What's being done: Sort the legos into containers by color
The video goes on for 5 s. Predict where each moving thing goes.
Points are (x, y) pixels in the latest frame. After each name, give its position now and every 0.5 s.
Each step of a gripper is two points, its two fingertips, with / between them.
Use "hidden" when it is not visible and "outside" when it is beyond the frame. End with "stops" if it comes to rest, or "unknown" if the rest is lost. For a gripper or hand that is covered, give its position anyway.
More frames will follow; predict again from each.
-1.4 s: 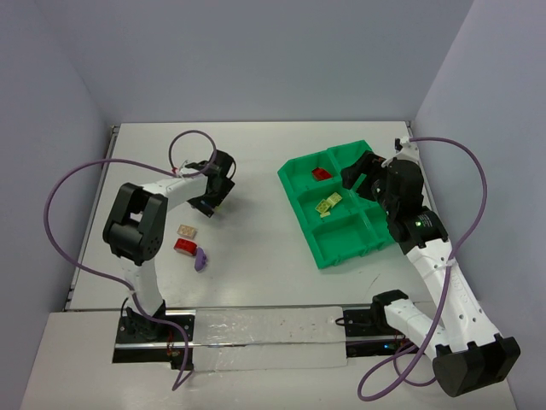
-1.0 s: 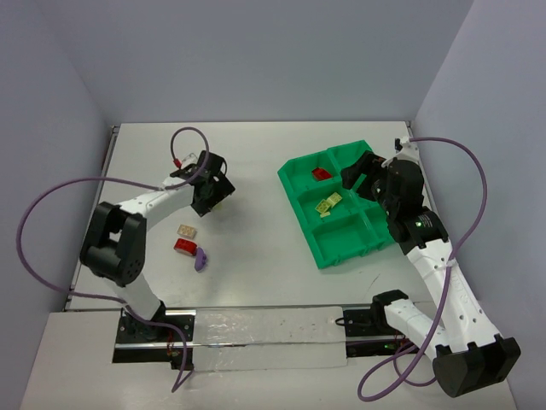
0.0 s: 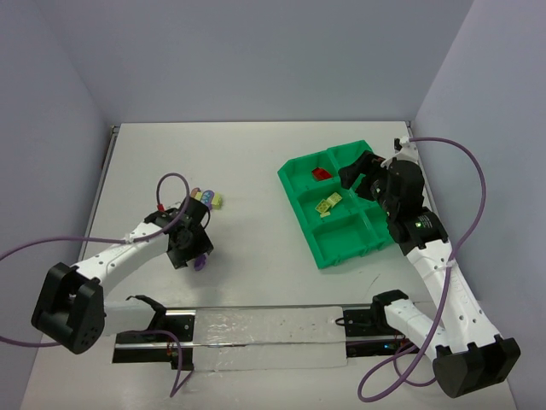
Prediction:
purple lego brick: (200, 259) (246, 247) (291, 235) (330, 238) (343, 242) stops
red lego brick: hidden hidden hidden hidden hidden (187, 248) (187, 248) (187, 248) (189, 246) (202, 240) (243, 219)
robot's left gripper: (187, 264)/(207, 253) (201, 260)/(206, 258) (262, 223)/(267, 222) (334, 233)/(339, 234) (331, 228)/(355, 232) (275, 224)/(297, 226) (199, 233)/(225, 225) (176, 247)/(198, 230) (181, 247)/(197, 232) (193, 246)/(201, 240) (247, 202)/(256, 197)
robot's right gripper: (341, 170)/(362, 178) (342, 170)/(363, 177) (348, 161)/(371, 168) (362, 155)/(386, 162) (361, 154)/(385, 162) (359, 156)/(383, 164) (354, 156)/(378, 163) stops

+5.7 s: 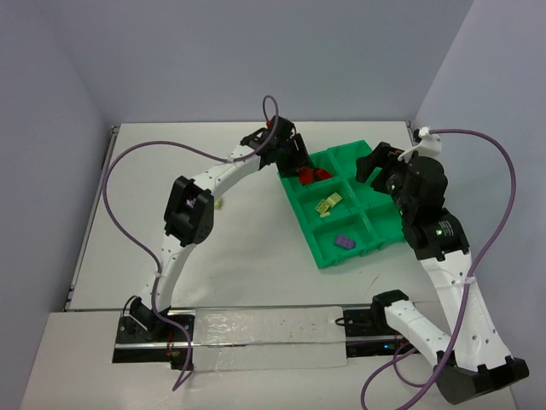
tan lego brick: hidden hidden (189, 229) (189, 229) (189, 229) hidden (193, 237) hidden (265, 226) stops
robot's left gripper: (299, 175)/(314, 167) (273, 175)/(294, 167) (184, 227)/(210, 216) (175, 233)/(192, 214) (184, 241)/(198, 224) (189, 234)/(195, 227) (227, 241)/(236, 238) (251, 236)/(274, 232) (212, 207)/(236, 196) (173, 214)/(195, 199) (173, 216)/(195, 200)
robot's right gripper: (359, 159)/(384, 166) (355, 160)/(380, 167) (350, 162)/(374, 168) (348, 164)/(372, 170) (349, 165)/(373, 170) (349, 166)/(373, 172) (346, 166)/(369, 172) (345, 172)/(368, 179) (303, 211)/(326, 211) (260, 231)/(278, 218) (260, 236)/(275, 222)

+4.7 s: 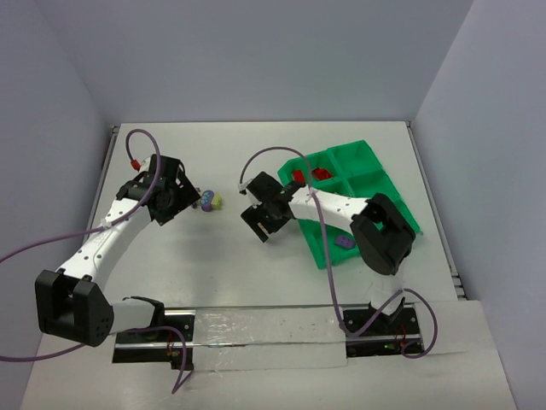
tan lego brick: (265, 226) (265, 229) hidden hidden hidden (359, 160) (361, 163) stops
robot's left gripper: (173, 215)/(195, 200) (172, 216)/(195, 201) (172, 216)/(195, 201) (172, 217)/(195, 201) (171, 219)/(194, 203) (172, 218)/(197, 202) (181, 206)/(204, 190) (198, 201)/(217, 186) (208, 207)/(224, 188) (214, 210)/(227, 191) (214, 212)/(228, 193)
robot's right gripper: (262, 238)/(278, 223) (260, 233)/(272, 221) (259, 226)/(267, 220) (323, 158)/(333, 160) (358, 148)/(367, 153) (353, 141)/(369, 148) (354, 129)/(372, 137) (346, 141)/(364, 148) (342, 143)/(360, 149) (341, 143)/(360, 149) (339, 146)/(357, 152)

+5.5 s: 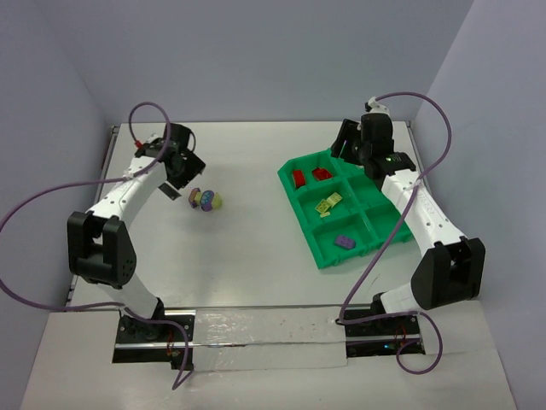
lime and purple flower-print lego stack: (209, 201) (209, 201) (209, 201) (209, 201) (208, 199) (206, 191) (216, 190) (221, 192) stops
purple and brown lego piece: (195, 197) (195, 197) (195, 197) (195, 197) (193, 195) (191, 184) (200, 179) (205, 180) stops
robot's left gripper: (180, 194)/(199, 175) (187, 210)/(202, 190) (189, 206)/(201, 186) (191, 208)/(201, 188) (192, 205)/(200, 190) (184, 190)/(195, 175) (199, 188)/(213, 175) (206, 190)/(220, 176) stops
robot's right gripper: (332, 147)/(351, 152) (329, 149)/(347, 153) (326, 150)/(345, 154) (323, 151)/(342, 155) (319, 154)/(338, 157) (288, 174)/(307, 173) (242, 200)/(256, 197) (229, 204)/(242, 202) (225, 200)/(234, 200) (222, 199)/(230, 200) (222, 199)/(227, 199)

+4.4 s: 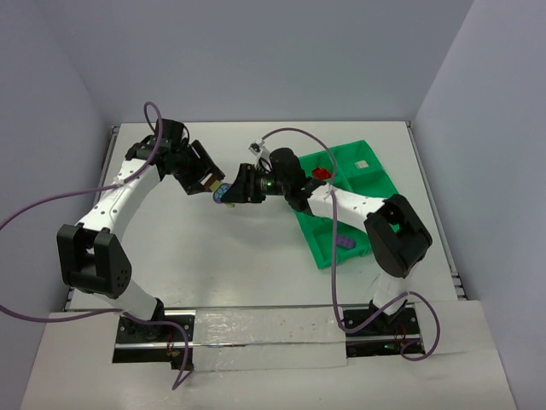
lime and purple flower-print lego stack: (223, 194) (223, 193) (223, 193) (223, 193) (223, 193) (223, 193) (223, 194) (226, 200) (236, 211) (246, 221) (250, 228)
purple and brown lego piece: (209, 181) (209, 181) (209, 180) (209, 180) (209, 180) (209, 180) (209, 181) (205, 181) (199, 185) (199, 196) (203, 200)
robot's left gripper: (209, 188)/(223, 175) (208, 188)/(223, 174) (208, 193)/(225, 177) (209, 191)/(226, 175) (211, 192)/(226, 177) (212, 193)/(227, 178) (212, 192)/(227, 179) (212, 193)/(227, 180) (198, 193)/(212, 179) (196, 205)/(211, 192) (199, 214)/(215, 202)
robot's right gripper: (221, 199)/(230, 199) (222, 199)/(228, 199) (223, 198)/(229, 199) (223, 198)/(229, 198) (223, 198)/(229, 198) (223, 199)/(229, 199) (223, 199)/(229, 199) (226, 202)/(232, 202) (236, 218)/(242, 217) (247, 228)/(255, 228) (247, 230)/(256, 229)

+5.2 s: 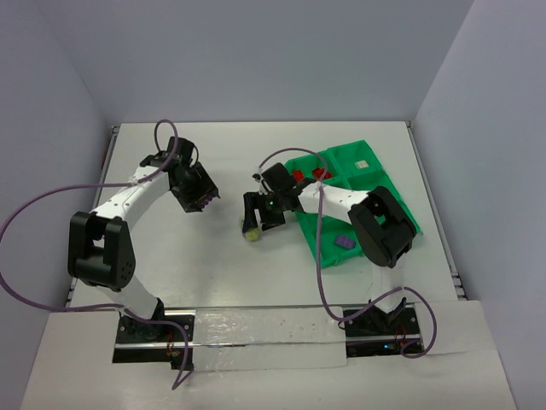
lime and purple flower-print lego stack: (250, 229) (249, 228) (249, 228) (249, 228) (249, 228) (245, 221) (251, 191) (250, 179) (248, 179) (242, 186) (240, 189)
purple and brown lego piece: (206, 200) (215, 192) (216, 211) (215, 219) stops
robot's left gripper: (203, 209)/(219, 197) (212, 201)/(229, 190) (211, 222)/(228, 212) (206, 222)/(227, 210) (199, 203)/(220, 190) (190, 195)/(210, 181) (200, 187)/(218, 176) (231, 188)/(238, 184) (236, 189)/(239, 188) (242, 189)/(243, 188) (244, 185)/(244, 184)
robot's right gripper: (244, 231)/(262, 229) (251, 208)/(271, 206) (254, 220)/(270, 212) (252, 235)/(266, 221) (250, 234)/(261, 222) (250, 230)/(256, 224) (262, 197)/(265, 197) (257, 185)/(257, 186) (257, 184)/(257, 186) (251, 192)/(250, 194) (249, 197)/(248, 198)

